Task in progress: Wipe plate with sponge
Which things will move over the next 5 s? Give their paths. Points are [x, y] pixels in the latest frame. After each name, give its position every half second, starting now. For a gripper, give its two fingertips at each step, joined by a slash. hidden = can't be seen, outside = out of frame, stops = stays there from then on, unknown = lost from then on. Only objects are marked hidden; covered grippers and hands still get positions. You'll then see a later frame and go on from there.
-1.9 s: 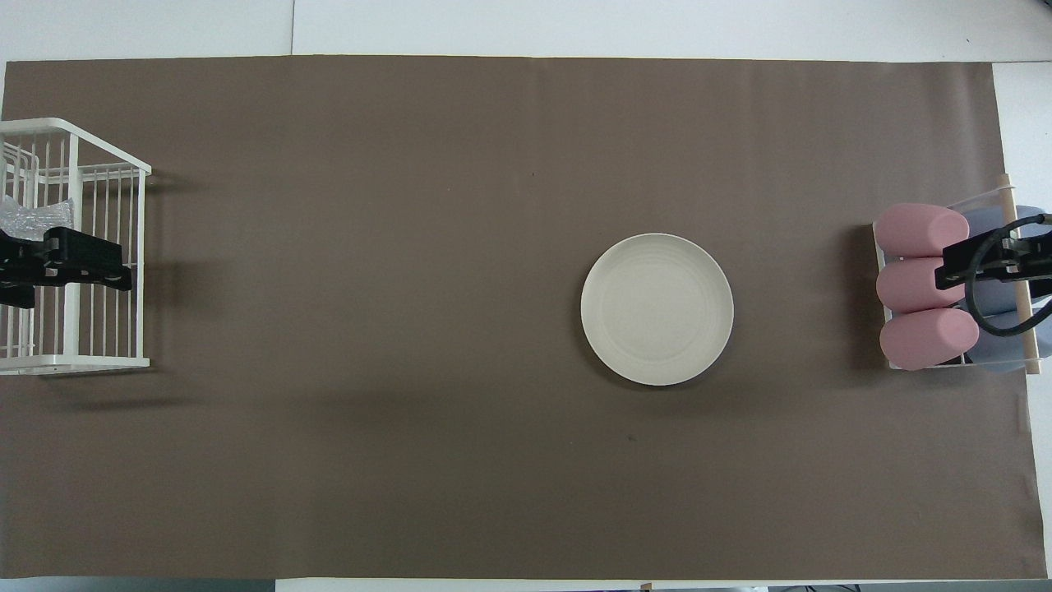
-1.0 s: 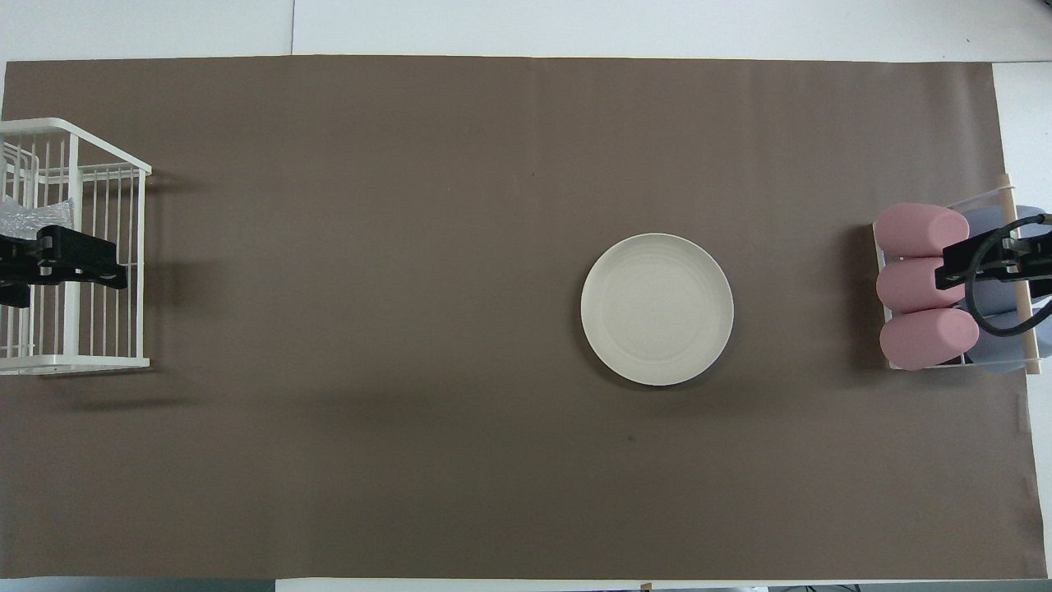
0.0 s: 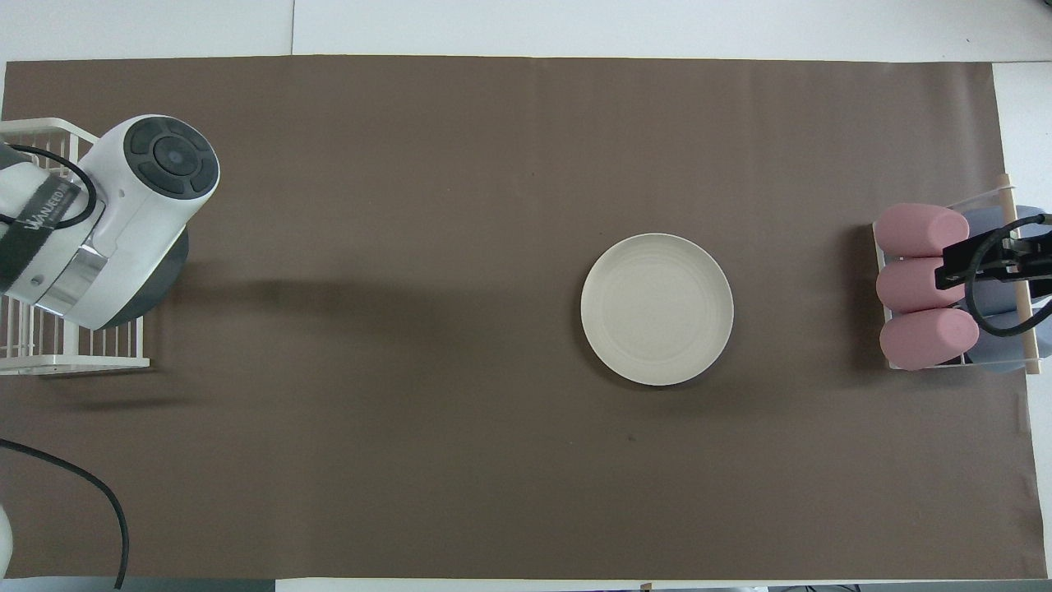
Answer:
silver mesh sponge: hidden hidden hidden hidden hidden hidden [178, 243] [333, 248] [403, 291] [416, 317] [422, 309]
robot's left gripper: [118, 235]/[29, 219] [93, 230]/[6, 210] [76, 229]/[17, 215] [45, 224]/[40, 223] [18, 200]/[13, 199] [93, 216]/[88, 216] [208, 212]/[205, 215] [306, 222]/[305, 225] [376, 268]/[376, 270] [393, 303]/[393, 305] [398, 293]/[398, 295]
robot's right gripper: [1031, 286]/[942, 279] [976, 288]/[888, 288] [898, 291]/[818, 260] [773, 299]/[713, 241] [587, 308]/[544, 245] [605, 294]/[556, 239] [591, 292]/[575, 221] [574, 328]/[564, 257] [535, 336]/[519, 260] [477, 316]/[467, 243] [464, 330]/[454, 256]

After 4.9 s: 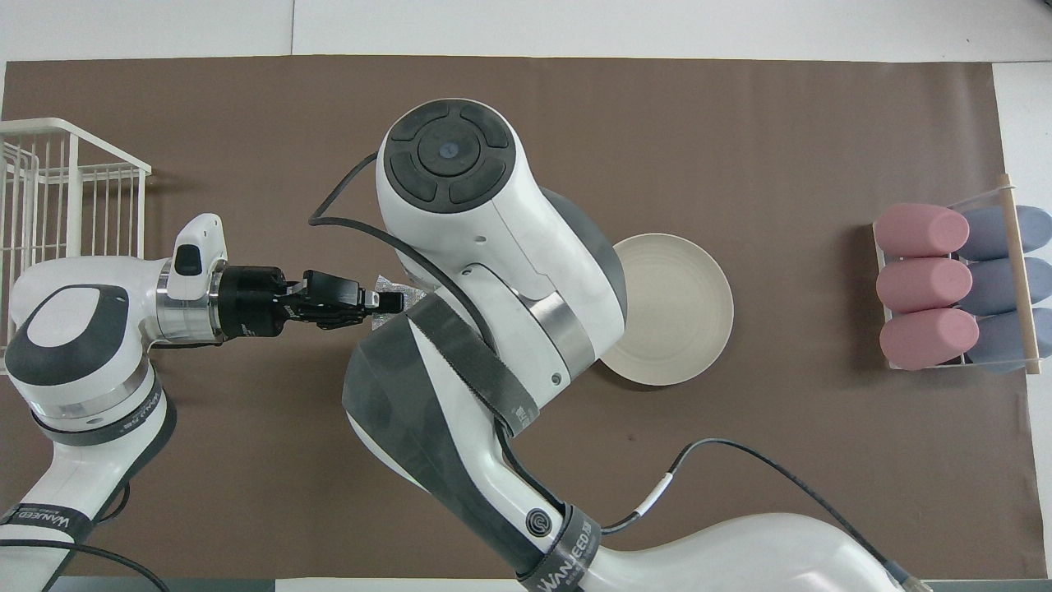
silver mesh sponge: [421, 311] [424, 305] [424, 307] [424, 307] [430, 306] [482, 308] [570, 303] [639, 300] [673, 305] [654, 309] [639, 308]
robot's left gripper: [398, 298]/[398, 299] [400, 290]/[401, 291] [402, 288]/[403, 290] [402, 289]/[403, 290] [400, 283]/[404, 296] [379, 271]/[391, 301] [337, 277]/[332, 307] [264, 275]/[224, 303] [170, 285]/[96, 300] [121, 284]/[33, 297] [131, 290]/[37, 303]
robot's right gripper: [462, 329]/[452, 255] [460, 334]/[450, 261] [451, 349]/[440, 278] [438, 313]/[436, 295] [439, 308]/[438, 299] [492, 311]/[491, 303] [619, 296]/[617, 289] [644, 310]/[643, 304] [694, 300]/[692, 294] [641, 306]/[640, 300] [629, 309]/[628, 303]

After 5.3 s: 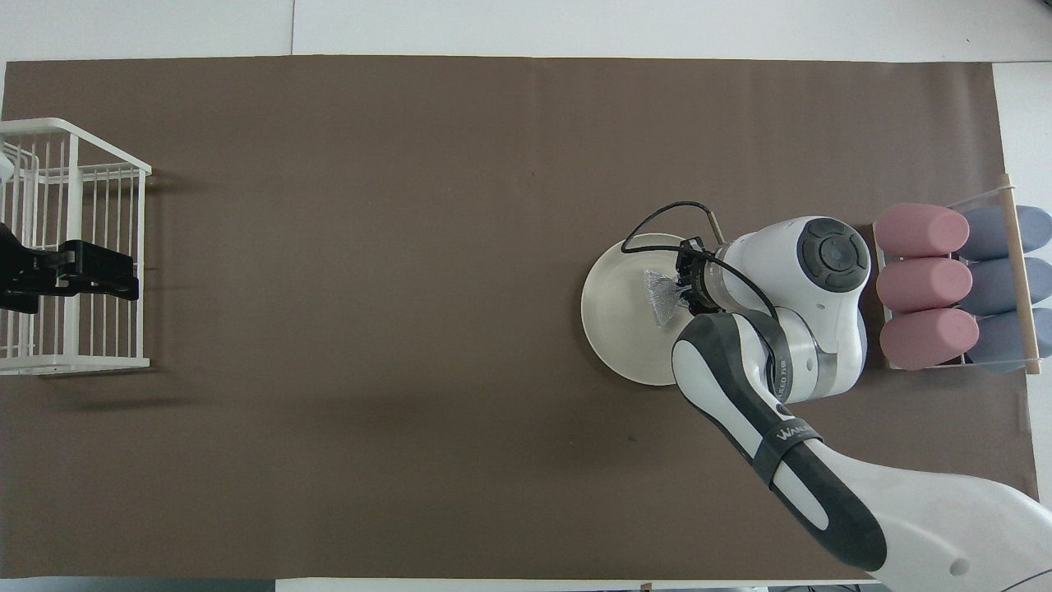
silver mesh sponge: [667, 298] [635, 307] [594, 318] [568, 319] [511, 331] [501, 332] [499, 329] stops
robot's left gripper: [127, 289]/[32, 302] [130, 288]/[36, 302] [133, 289]/[40, 302] [147, 288]/[57, 302] [235, 255]/[195, 293] [330, 264]/[318, 296] [450, 293]/[432, 316] [477, 308]/[460, 325] [477, 318]/[476, 319] [476, 318]/[475, 319] [469, 313]/[468, 314]
robot's right gripper: [678, 292]/[676, 286] [639, 305]/[637, 299] [600, 320]/[599, 314] [599, 309]/[597, 302] [525, 329]/[524, 321] [512, 333]/[510, 324] [514, 330]/[513, 322] [518, 327]/[517, 319] [518, 327]/[517, 319] [523, 336]/[519, 304] [615, 306]/[579, 238]

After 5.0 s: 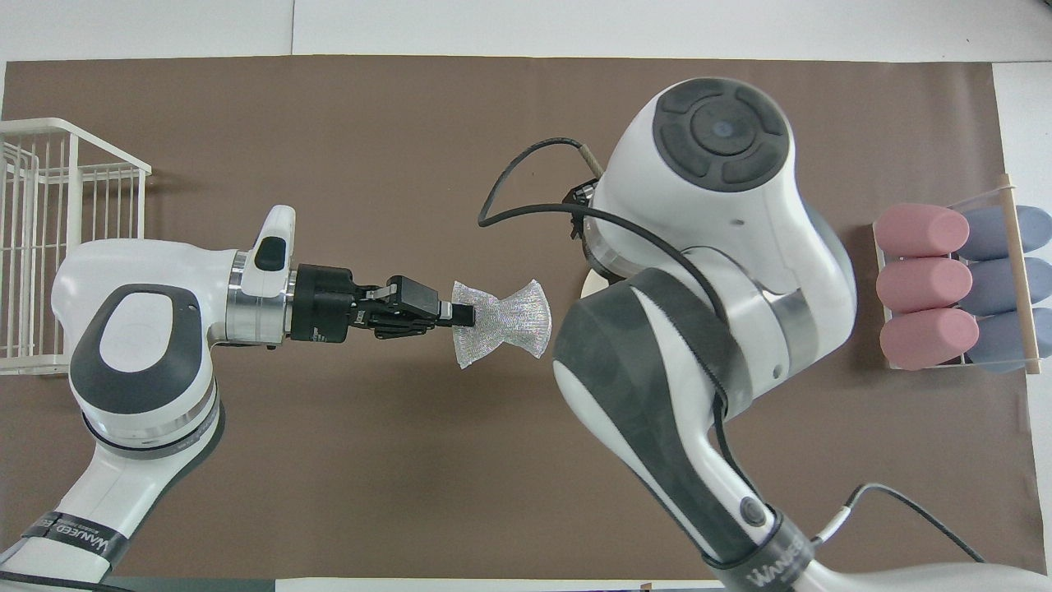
silver mesh sponge: [501, 322] [455, 313] [404, 296] [230, 295] [135, 299] hidden hidden hidden hidden hidden hidden
robot's left gripper: [469, 313]/[468, 314] [413, 295]/[411, 297] [339, 281]/[337, 283] [241, 284]/[238, 285] [114, 280]/[109, 280] [49, 236]/[44, 235] [43, 212]/[38, 211] [39, 204]/[35, 204] [66, 209]/[62, 209] [88, 210]/[42, 205] [132, 210]/[49, 205]
robot's right gripper: [615, 306]/[579, 238] [835, 248]/[763, 205] [944, 272]/[855, 242] [972, 286]/[879, 270] [972, 280]/[881, 282] [998, 277]/[905, 279] [1017, 279]/[925, 275] stops

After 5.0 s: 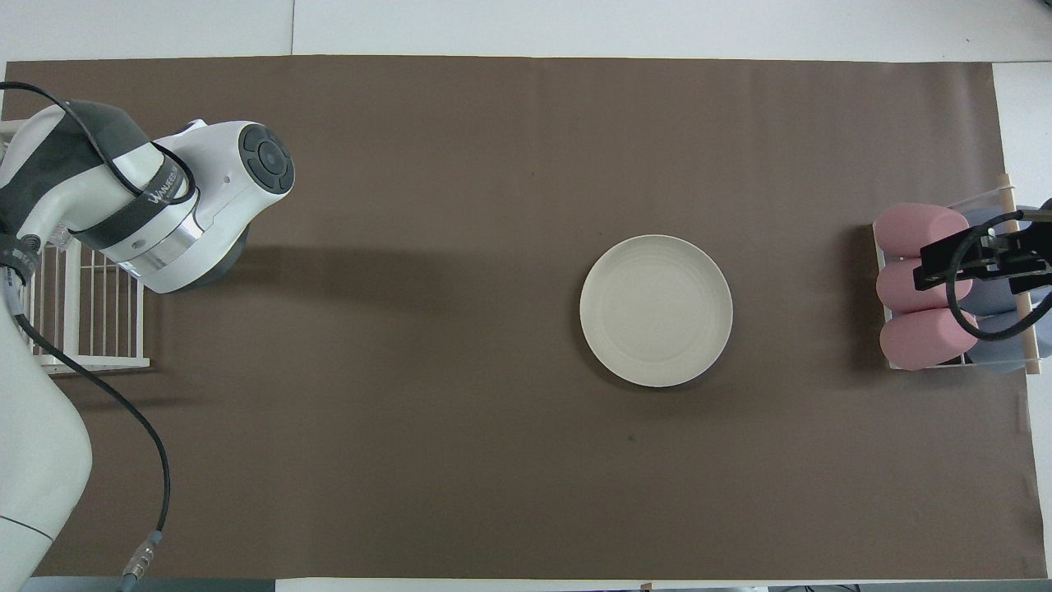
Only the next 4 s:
robot's left gripper: [132, 210]/[49, 205] [119, 182]/[27, 201] [73, 223]/outside [122, 268]/[31, 290] stops

